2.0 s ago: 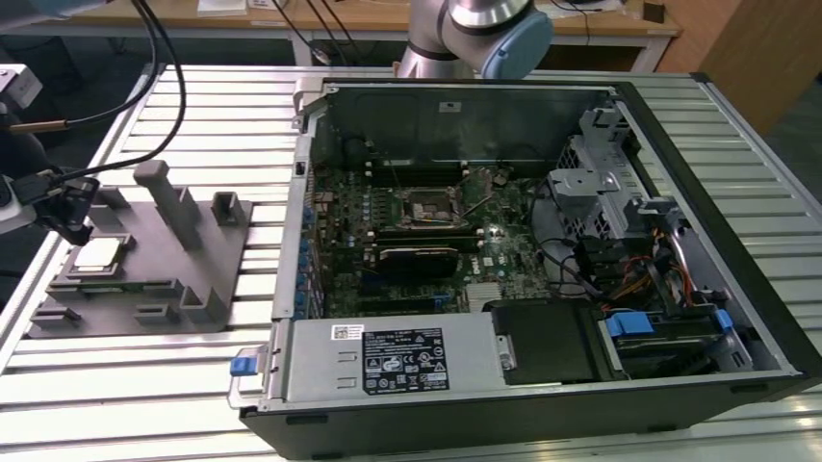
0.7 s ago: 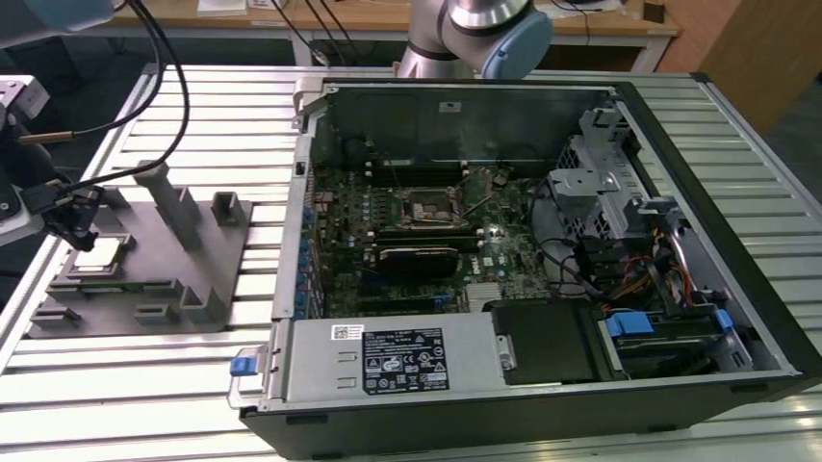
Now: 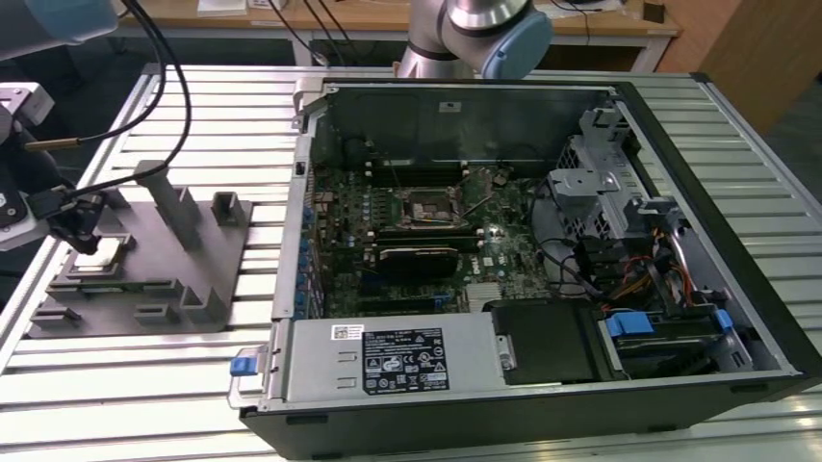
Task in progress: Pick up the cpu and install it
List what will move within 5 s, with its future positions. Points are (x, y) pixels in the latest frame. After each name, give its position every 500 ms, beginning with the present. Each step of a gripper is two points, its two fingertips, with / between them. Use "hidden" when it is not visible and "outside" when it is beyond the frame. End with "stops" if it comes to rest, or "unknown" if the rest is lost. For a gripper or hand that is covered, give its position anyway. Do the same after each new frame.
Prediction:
gripper: (92, 246)/(92, 246) (94, 248)/(93, 248) (96, 248)/(92, 248) (103, 248)/(84, 248) (112, 246)/(74, 247) (115, 246)/(69, 247) (117, 249)/(72, 250) (120, 251)/(75, 252) stops

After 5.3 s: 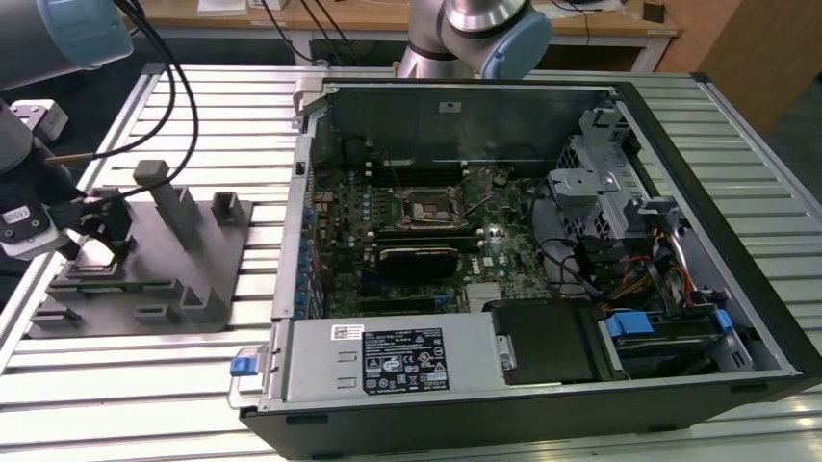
silver square CPU: (98, 253) (98, 253) (98, 253) (98, 253) (98, 253) (98, 253) (98, 253) (97, 252) (92, 247) (86, 243) (80, 237)
gripper: (123, 251)/(79, 253) (123, 252)/(79, 254) (124, 253)/(80, 255) (124, 253)/(80, 255) (123, 253)/(79, 255) (123, 253)/(80, 255) (120, 253)/(84, 255) (120, 253)/(84, 255) (116, 249)/(80, 251) (113, 245)/(76, 247) (107, 239)/(70, 241)

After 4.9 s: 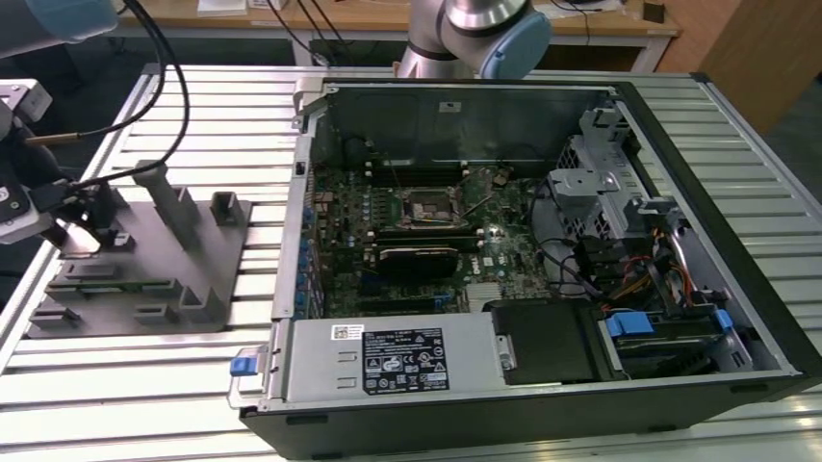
silver square CPU: (81, 237) (75, 233) (70, 228) (64, 223) (58, 217) (54, 213) (49, 207) (44, 202) (38, 196) (33, 190) (27, 185)
gripper: (108, 240)/(71, 242) (103, 234)/(65, 236) (98, 229)/(60, 230) (94, 223)/(55, 225) (89, 217)/(49, 219) (86, 213)/(45, 215) (81, 208)/(40, 209) (76, 202)/(34, 203) (72, 196)/(29, 198) (67, 190)/(23, 192) (62, 184)/(17, 186)

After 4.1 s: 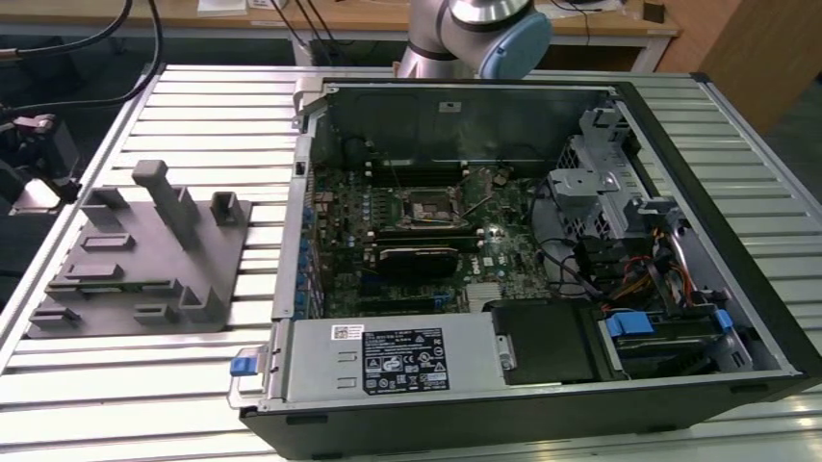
silver square CPU: (37, 195) (32, 189) (26, 184) (21, 178) (15, 172) (11, 166) (7, 161) (3, 155) (1, 150) (0, 146) hidden
gripper: (71, 195)/(28, 197) (66, 189)/(22, 191) (61, 183)/(16, 184) (56, 177)/(11, 179) (51, 171)/(6, 173) (47, 166)/(1, 167) (43, 160)/outside (38, 155)/outside (34, 150)/outside (31, 146)/outside (28, 143)/outside

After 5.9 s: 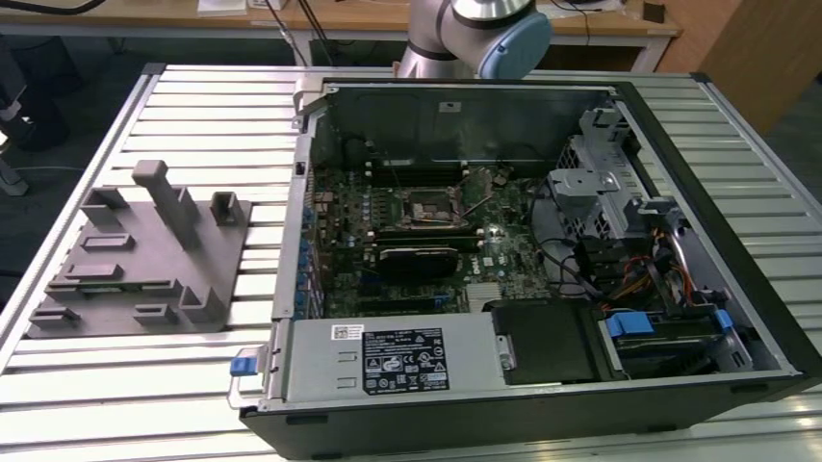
gripper: (23, 137)/outside (20, 133)/outside (16, 128)/outside (12, 123)/outside (7, 118)/outside (3, 112)/outside outside outside outside stops

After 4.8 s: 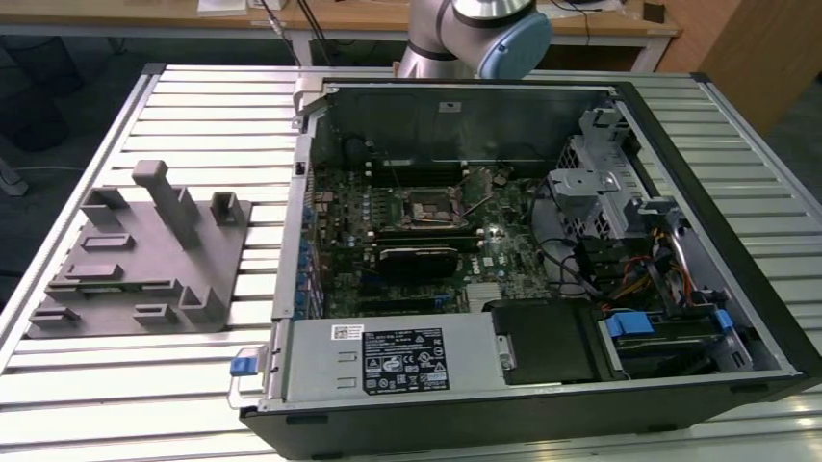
silver square CPU: hidden hidden hidden hidden hidden (1, 85) (6, 85) (13, 85) (20, 85) (27, 85) (35, 86)
gripper: outside outside (1, 87)/outside (11, 88)/outside (23, 88)/outside (32, 88)/outside (41, 88)/outside (50, 88)/outside (60, 88)/(6, 90) (71, 88)/(17, 90) (77, 88)/(23, 90)

